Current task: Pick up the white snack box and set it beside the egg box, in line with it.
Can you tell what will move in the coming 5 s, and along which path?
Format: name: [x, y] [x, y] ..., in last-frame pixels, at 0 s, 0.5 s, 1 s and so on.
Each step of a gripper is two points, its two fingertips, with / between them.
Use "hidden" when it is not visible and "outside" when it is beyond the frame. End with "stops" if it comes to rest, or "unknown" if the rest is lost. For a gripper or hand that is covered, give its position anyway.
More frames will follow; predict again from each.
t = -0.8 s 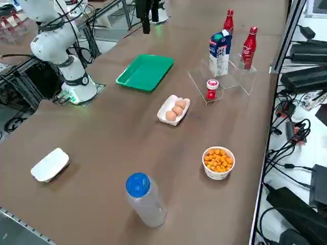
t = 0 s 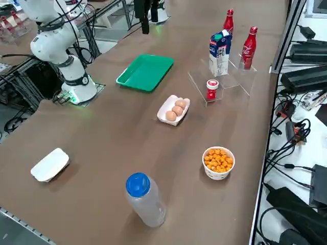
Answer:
white snack box: [50, 165] [50, 165] [50, 165] [50, 165] [50, 165] [50, 165] [50, 165] [50, 165] [49, 165] [48, 165] [72, 154]
gripper: [145, 34]/[155, 23] [138, 37]/[149, 25] [92, 58]/[110, 47] [61, 104]/[82, 90] [55, 140]/[74, 126] [55, 153]/[73, 140] [55, 159]/[72, 146] [58, 162]/[72, 151] [63, 158]/[64, 158] [60, 156]/[61, 155] [55, 128]/[55, 128]

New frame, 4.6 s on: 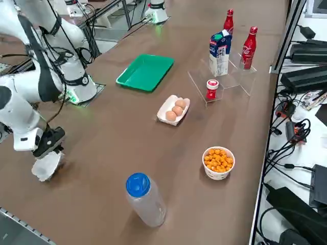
white snack box: [48, 165] [80, 151] [113, 137] [139, 128] [149, 136] [154, 141] [155, 143] stops
gripper: [59, 151]/[59, 151] [60, 120]/[61, 120] [118, 107]/[118, 107] [154, 121]/[154, 120] [165, 128]/[165, 128] [163, 132]/[164, 131] [163, 134]/[163, 133] [164, 135]/[164, 135] [163, 136]/[165, 134] [161, 134]/[171, 123] [168, 88]/[181, 74]

